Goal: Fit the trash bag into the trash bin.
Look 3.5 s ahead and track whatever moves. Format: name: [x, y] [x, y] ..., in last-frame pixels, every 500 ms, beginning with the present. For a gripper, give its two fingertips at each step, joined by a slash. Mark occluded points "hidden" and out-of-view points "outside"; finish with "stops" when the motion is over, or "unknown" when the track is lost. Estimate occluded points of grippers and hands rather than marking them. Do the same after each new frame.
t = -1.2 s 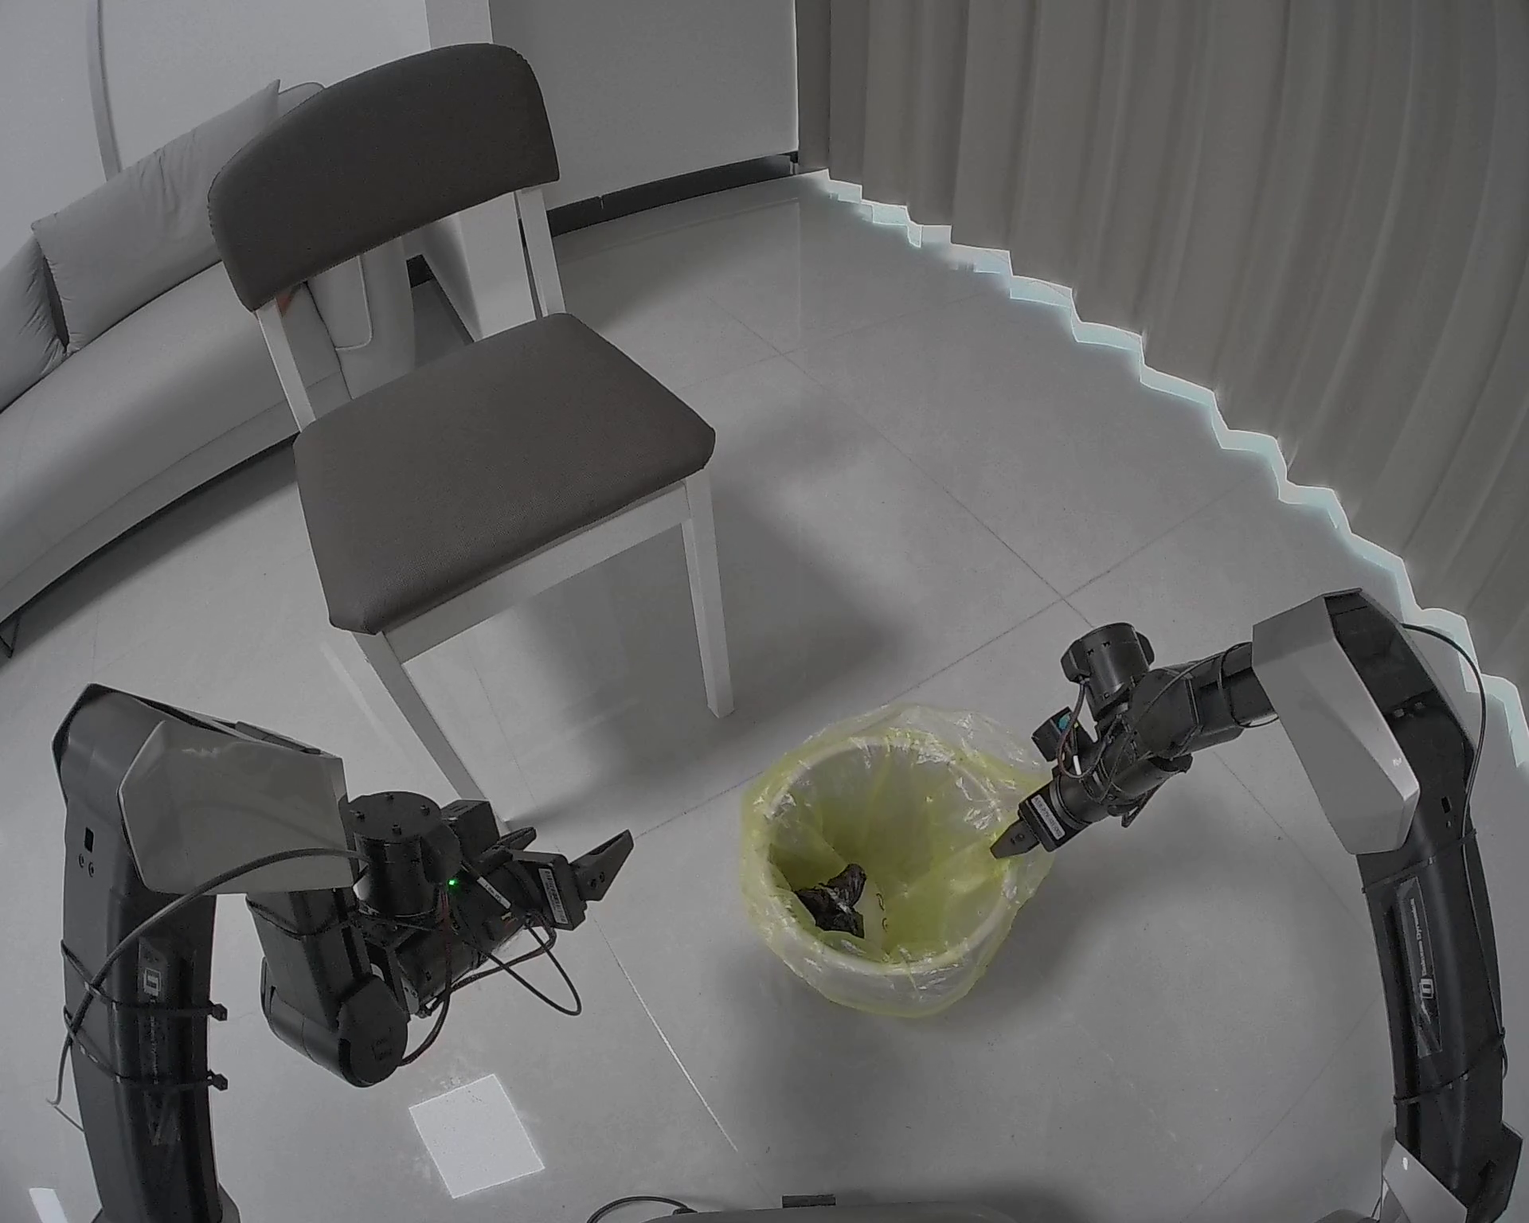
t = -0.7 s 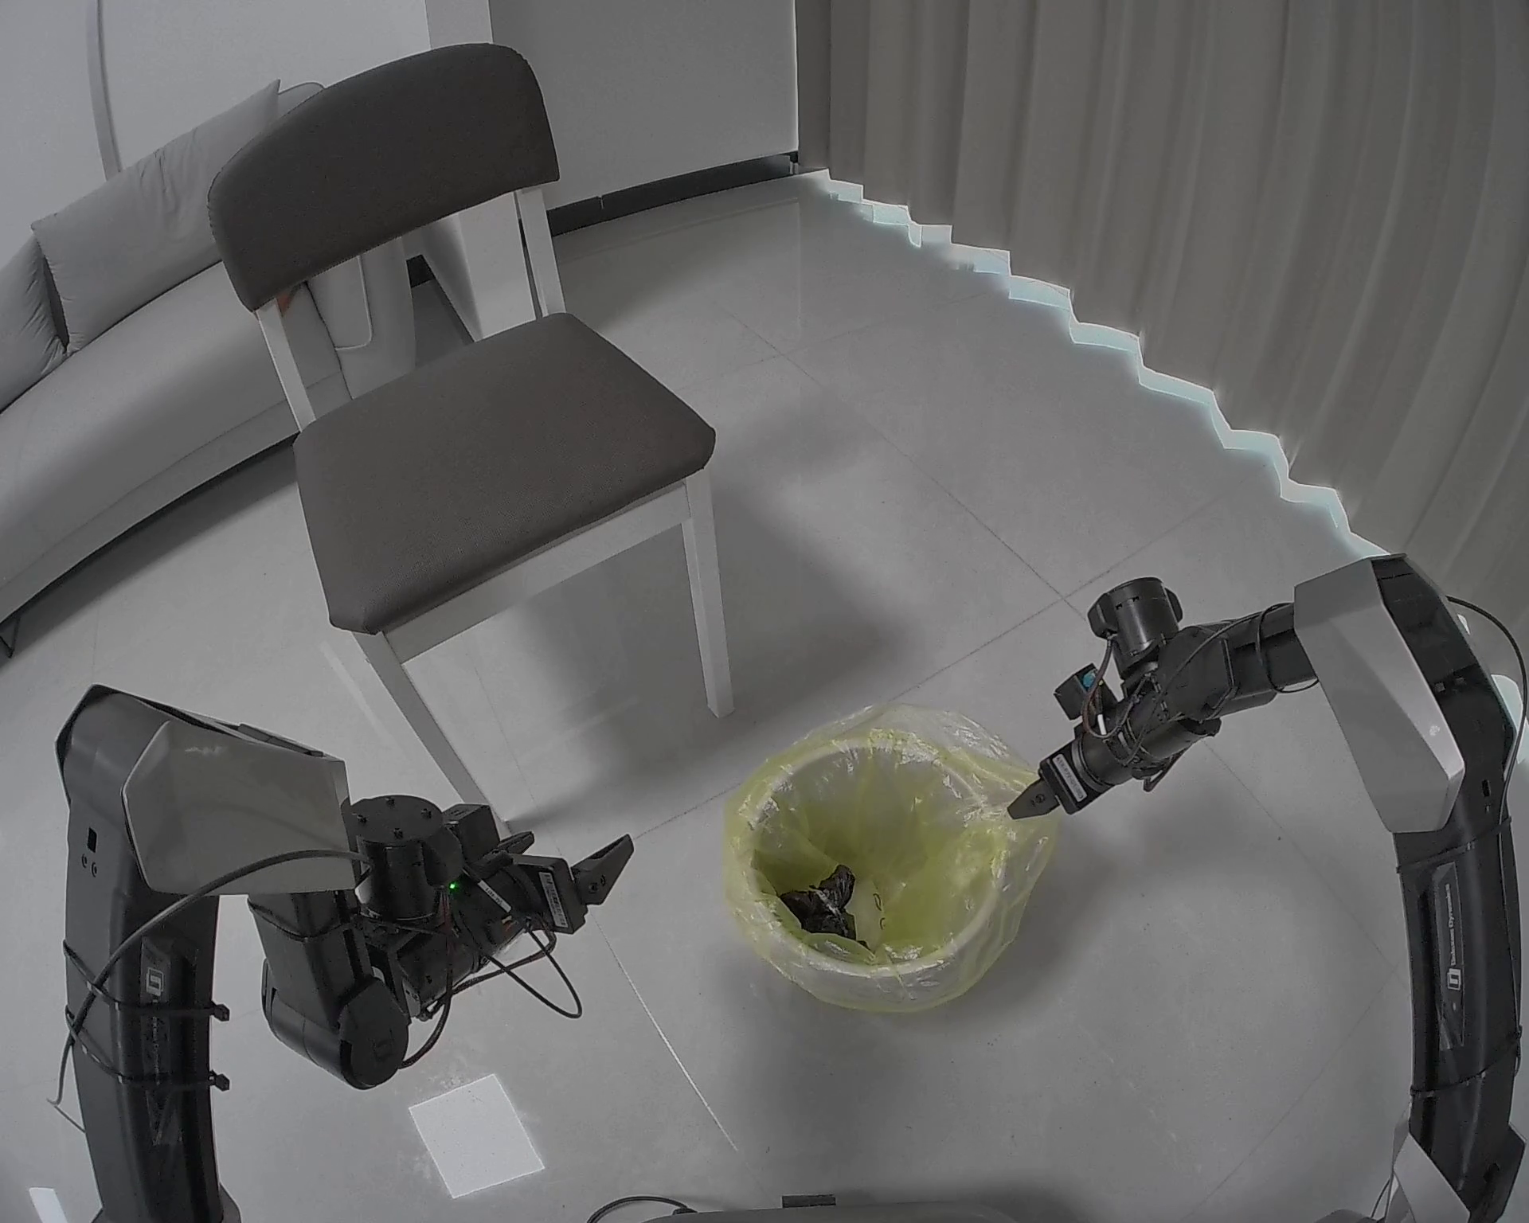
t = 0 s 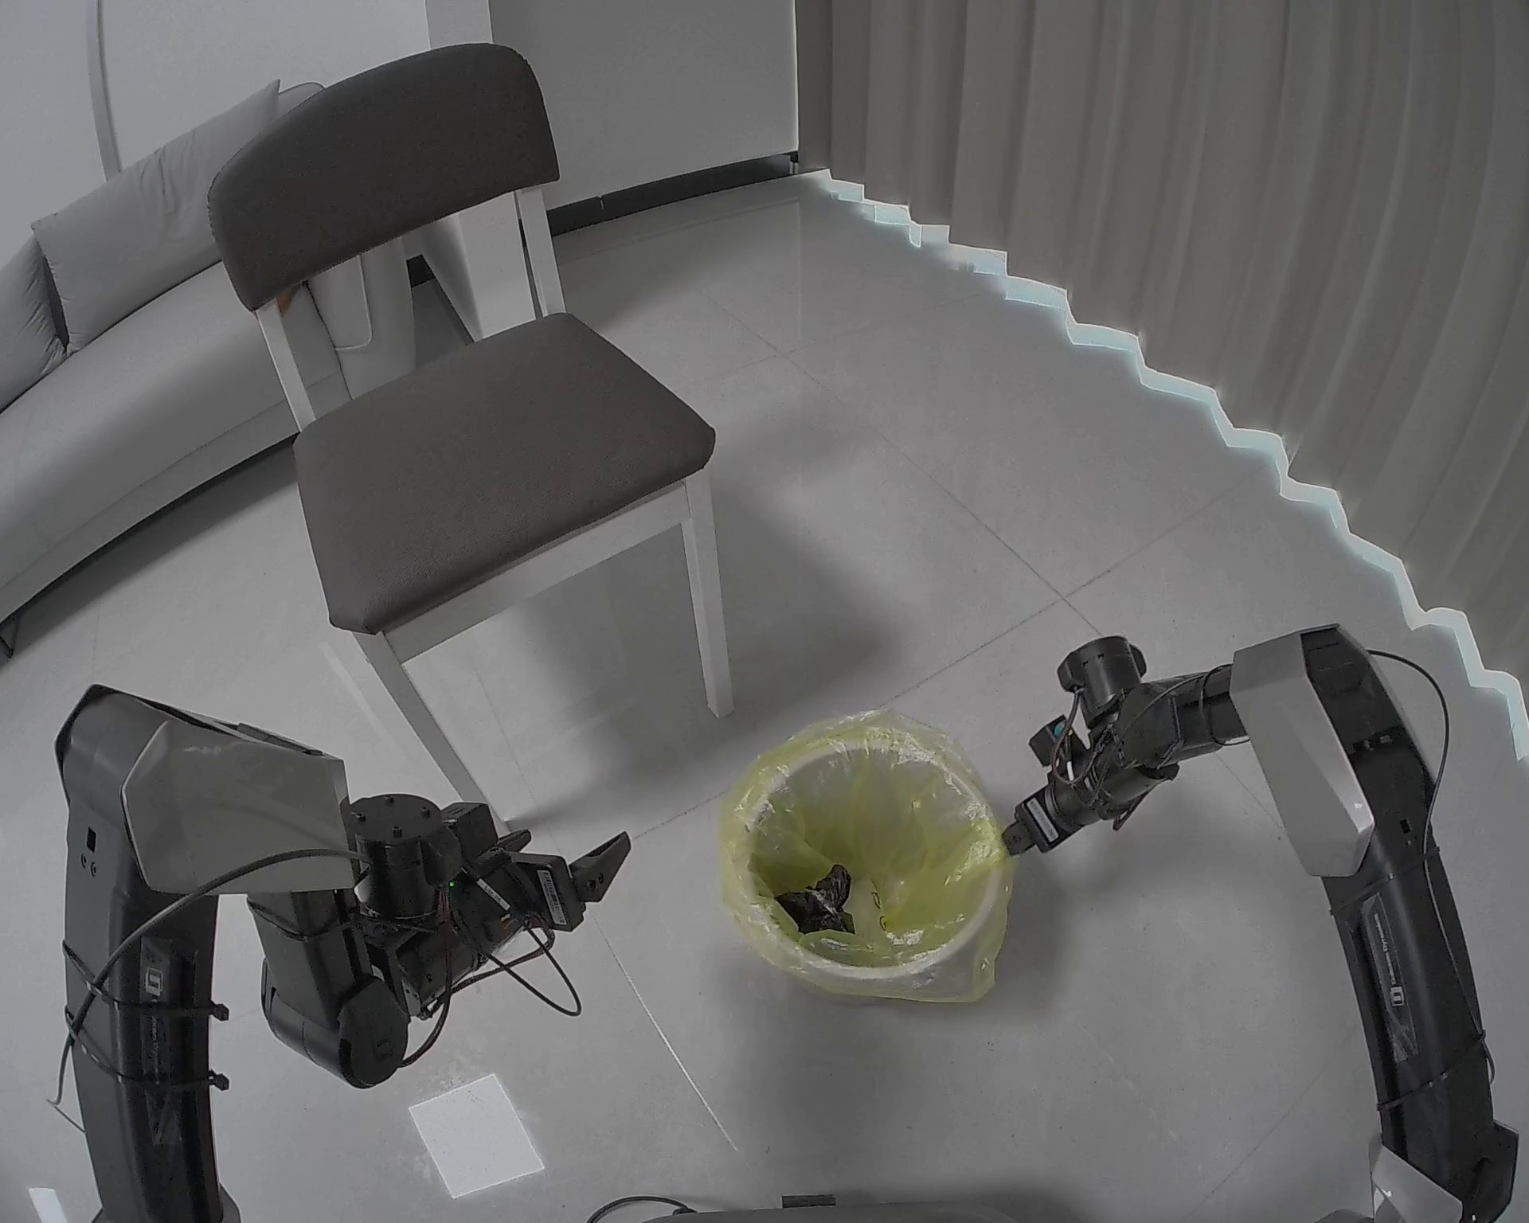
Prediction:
robot's left gripper: [532, 839]/[627, 846] [530, 831]/[625, 838] [531, 793]/[626, 800] [447, 696]/[546, 702] [292, 663]/[385, 666] [95, 783]/[152, 832] [78, 996]/[191, 1091] [82, 1025]/[192, 1087]
robot's right gripper: [995, 848]/[1062, 804] [1022, 843]/[1090, 800] [1098, 758]/[1171, 714] [1227, 651]/[1314, 606] [1442, 748]/[1515, 685] [1480, 986]/outside [1448, 1020]/[1527, 949] [1456, 1011]/outside

